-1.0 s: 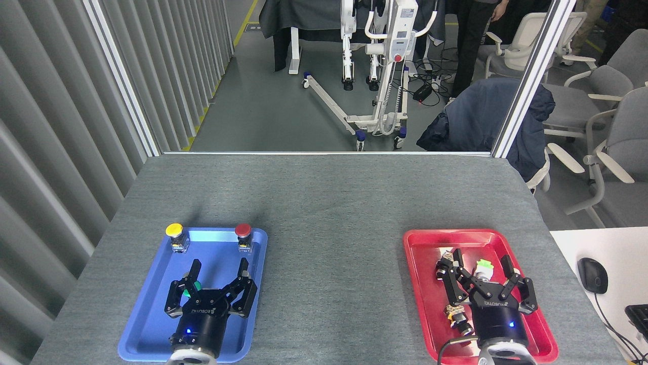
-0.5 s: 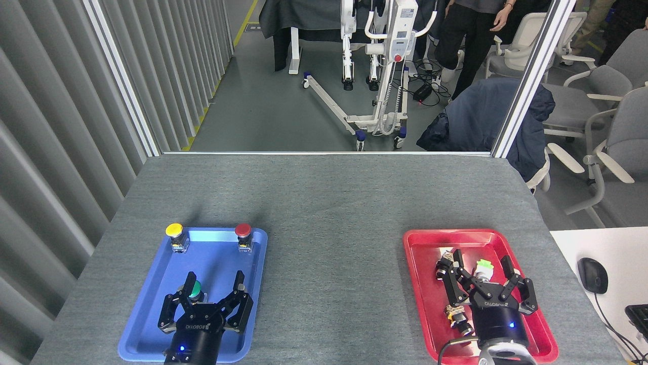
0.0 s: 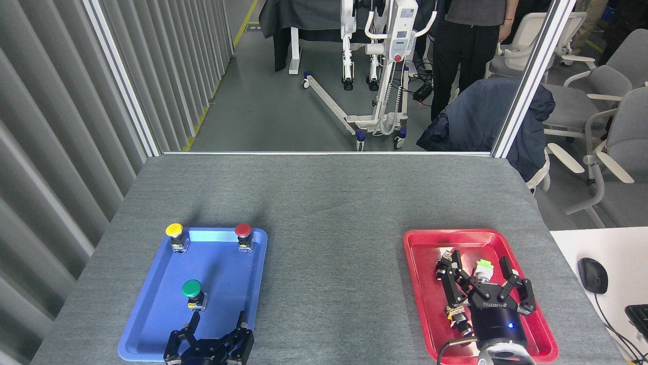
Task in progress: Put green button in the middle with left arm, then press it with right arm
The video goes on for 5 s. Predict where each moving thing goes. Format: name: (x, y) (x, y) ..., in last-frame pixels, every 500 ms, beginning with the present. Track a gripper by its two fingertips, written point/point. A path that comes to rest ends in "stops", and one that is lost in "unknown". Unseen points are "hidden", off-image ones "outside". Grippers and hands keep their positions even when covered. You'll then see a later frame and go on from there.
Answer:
green push button: (193, 295) (193, 295) (193, 295) (201, 290) (271, 251) (336, 273) (345, 286) stops
robot's left gripper: (198, 311)/(239, 310) (182, 310)/(222, 307) (184, 298)/(223, 295) (202, 289)/(207, 289) (253, 244)/(257, 245) (348, 270)/(353, 274) (330, 278)/(358, 300) (326, 286)/(355, 309) (270, 267)/(306, 286) (178, 229)/(221, 235) (175, 242)/(218, 246)
robot's right gripper: (501, 257)/(457, 252) (501, 258)/(457, 253) (501, 257)/(457, 252) (501, 256)/(457, 252) (499, 256)/(455, 252) (499, 256)/(455, 252) (498, 257)/(454, 253) (499, 257)/(455, 253) (503, 253)/(459, 250) (440, 236)/(440, 236) (344, 251)/(344, 251)

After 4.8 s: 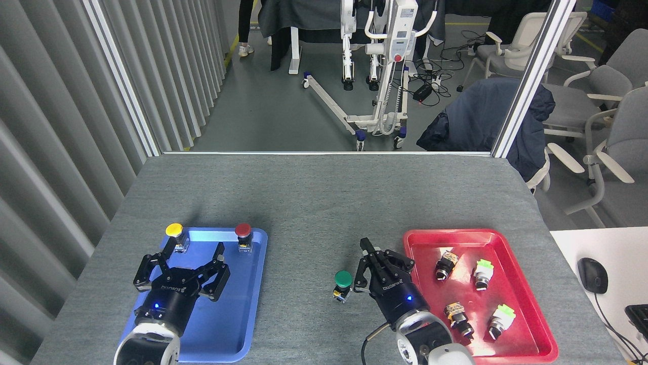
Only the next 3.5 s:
robot's right gripper: (364, 241)/(364, 241) (332, 268)/(332, 268) (342, 266)/(342, 266) (344, 271)/(344, 271) (345, 276)/(345, 276) (392, 230)/(352, 238) (470, 249)/(425, 246) (489, 265)/(443, 262)

